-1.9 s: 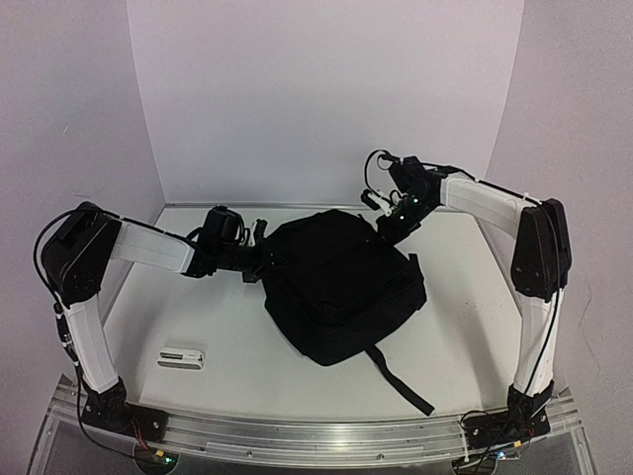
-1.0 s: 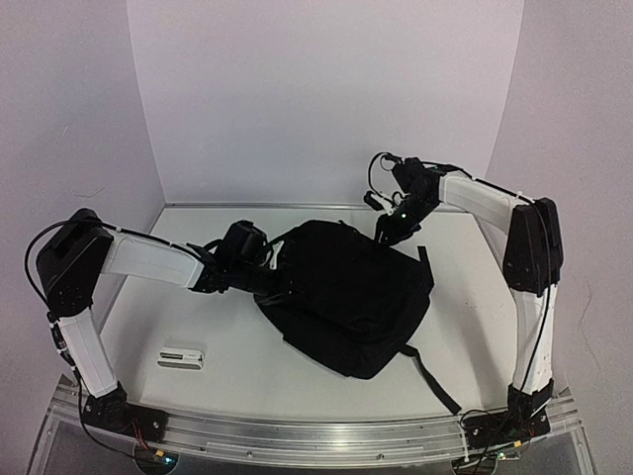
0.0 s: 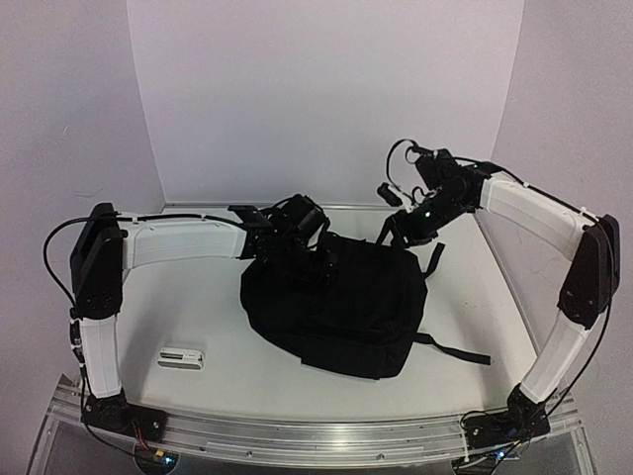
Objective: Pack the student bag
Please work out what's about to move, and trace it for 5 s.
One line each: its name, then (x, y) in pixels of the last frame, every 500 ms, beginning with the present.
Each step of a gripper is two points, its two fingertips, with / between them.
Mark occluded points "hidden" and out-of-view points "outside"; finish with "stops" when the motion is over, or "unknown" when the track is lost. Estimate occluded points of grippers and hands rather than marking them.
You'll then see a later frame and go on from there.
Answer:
black backpack: (337, 303) (337, 302) (337, 302) (345, 302) (352, 302) (352, 302) (346, 296) stops
left gripper: (334, 282)/(340, 265) (329, 281)/(333, 271) (323, 280)/(325, 276) (331, 277)/(333, 273) (339, 275)/(340, 271) (340, 276)/(341, 272) (333, 277)/(334, 273) (330, 277)/(331, 273) (322, 277)/(323, 269) (272, 304)/(283, 285) (175, 370)/(210, 339)
right gripper: (377, 244)/(400, 251) (381, 262)/(401, 268) (386, 279)/(402, 284) (370, 269)/(379, 273) (357, 263)/(362, 266) (354, 267)/(359, 270) (345, 246)/(350, 248) (343, 229)/(350, 232) (342, 226)/(356, 230) (334, 229)/(356, 233) (333, 230)/(361, 234)

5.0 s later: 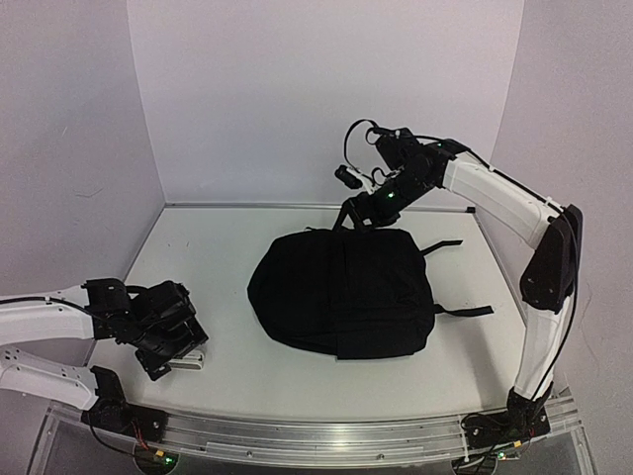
white stapler: (181, 358) (181, 358) (187, 354) (209, 342) (212, 348) (219, 344) (229, 326) (263, 308) (297, 315) (306, 310) (308, 306)
left gripper: (168, 374)/(205, 342) (165, 376)/(195, 347) (174, 361)/(191, 340) (198, 338)/(220, 313) (198, 349)/(224, 336) (206, 348)/(230, 341) (230, 327)/(238, 319) (276, 306)/(266, 300) (308, 315)/(298, 308) (316, 311)/(305, 304) (318, 307)/(308, 297)
right gripper: (333, 230)/(361, 234) (334, 232)/(360, 236) (335, 234)/(360, 237) (337, 234)/(363, 237) (338, 234)/(365, 237) (338, 234)/(365, 237) (336, 234)/(363, 237) (331, 246)/(344, 252) (322, 279)/(330, 285) (320, 286)/(327, 293) (320, 287)/(325, 293)

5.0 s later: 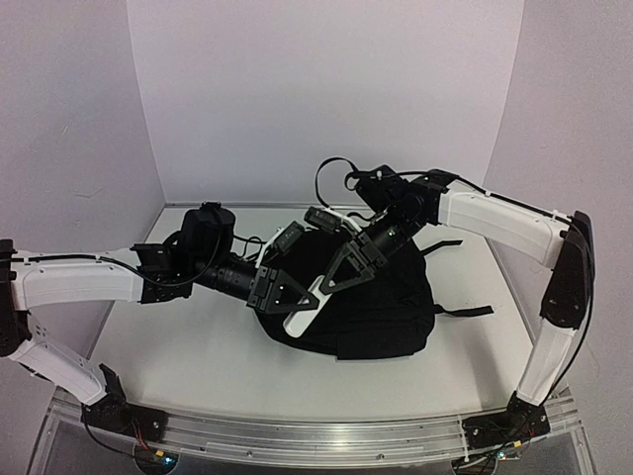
white stapler: (308, 306) (308, 306) (308, 295) (306, 294) (305, 292) (300, 285) (287, 274) (289, 270) (291, 271) (306, 270) (326, 269)
left gripper: (318, 307)/(309, 297) (309, 293)/(303, 282) (305, 316)/(290, 297) (307, 313)/(290, 295) (309, 305)/(293, 291) (306, 294)/(292, 284) (297, 278)/(284, 271) (301, 273)/(288, 266) (304, 274)/(291, 267) (318, 272)/(306, 265) (336, 268)/(325, 262)
right gripper: (319, 287)/(325, 293) (317, 288)/(323, 294) (315, 275)/(321, 282) (312, 273)/(318, 280) (309, 274)/(316, 281) (315, 264)/(326, 271) (337, 232)/(357, 240) (336, 242)/(353, 252) (343, 259)/(357, 267) (348, 257)/(359, 264) (350, 251)/(358, 255)

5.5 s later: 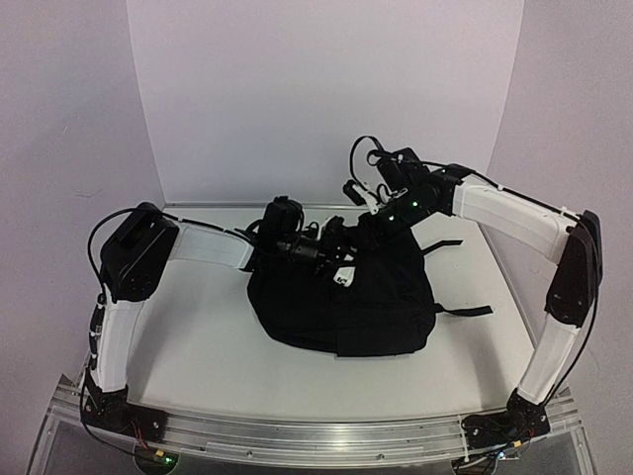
left gripper: (355, 264)/(345, 259) (357, 261)/(349, 256) (356, 260)/(350, 251) (356, 261)/(354, 255) (366, 259)/(365, 255) (348, 260)/(347, 256) (345, 274)/(346, 257) (345, 281)/(347, 260) (339, 278)/(342, 263) (335, 276)/(338, 266) (338, 285)/(345, 269)
right gripper: (352, 243)/(356, 246) (353, 240)/(357, 243) (356, 238)/(360, 241) (356, 239)/(360, 242) (359, 242)/(363, 245) (358, 248)/(361, 251) (359, 249)/(363, 252) (362, 251)/(366, 254) (364, 255)/(367, 258) (365, 260)/(369, 262) (366, 263)/(370, 266)

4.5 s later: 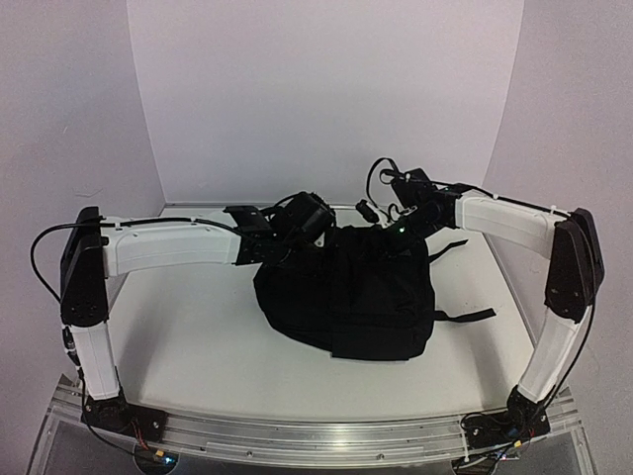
black backpack: (346, 292) (346, 292) (346, 292) (346, 292) (343, 294) (341, 295) (341, 295) (340, 295) (337, 297) (327, 298) (314, 299)
left gripper: (334, 275)/(337, 266) (338, 285)/(345, 269) (345, 287)/(351, 276) (349, 285)/(352, 281) (337, 280)/(339, 276) (331, 276)/(332, 272) (336, 265)/(336, 255) (311, 286)/(311, 276) (284, 303)/(282, 297) (299, 298)/(301, 289) (319, 290)/(325, 279)
right gripper: (365, 259)/(369, 262) (366, 263)/(370, 266) (367, 264)/(371, 267) (369, 263)/(373, 267) (368, 259)/(376, 265) (357, 268)/(367, 274) (351, 258)/(364, 264) (385, 236)/(390, 241) (397, 269)/(405, 275) (386, 265)/(394, 271) (372, 257)/(380, 265)

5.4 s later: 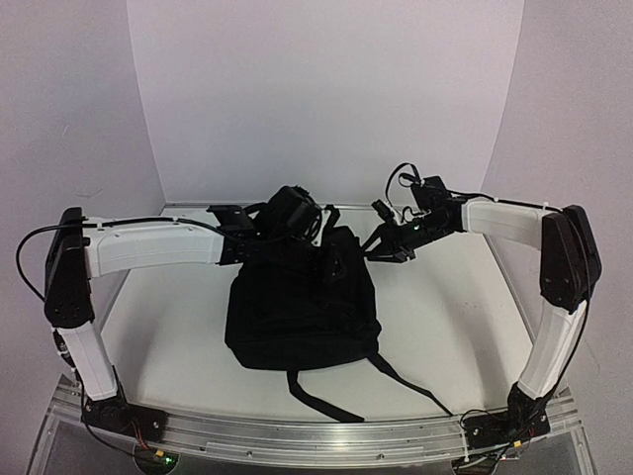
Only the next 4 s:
left gripper: (336, 284)/(345, 270) (338, 281)/(346, 270) (340, 277)/(347, 270) (340, 274)/(343, 271) (327, 271)/(330, 268) (309, 269)/(312, 267) (278, 271)/(281, 269) (256, 272)/(258, 269) (254, 268)/(256, 265)
right gripper: (360, 250)/(368, 259) (356, 256)/(362, 263) (352, 262)/(356, 267) (347, 268)/(351, 271) (347, 267)/(351, 270) (350, 266)/(354, 269) (353, 265)/(357, 268) stops

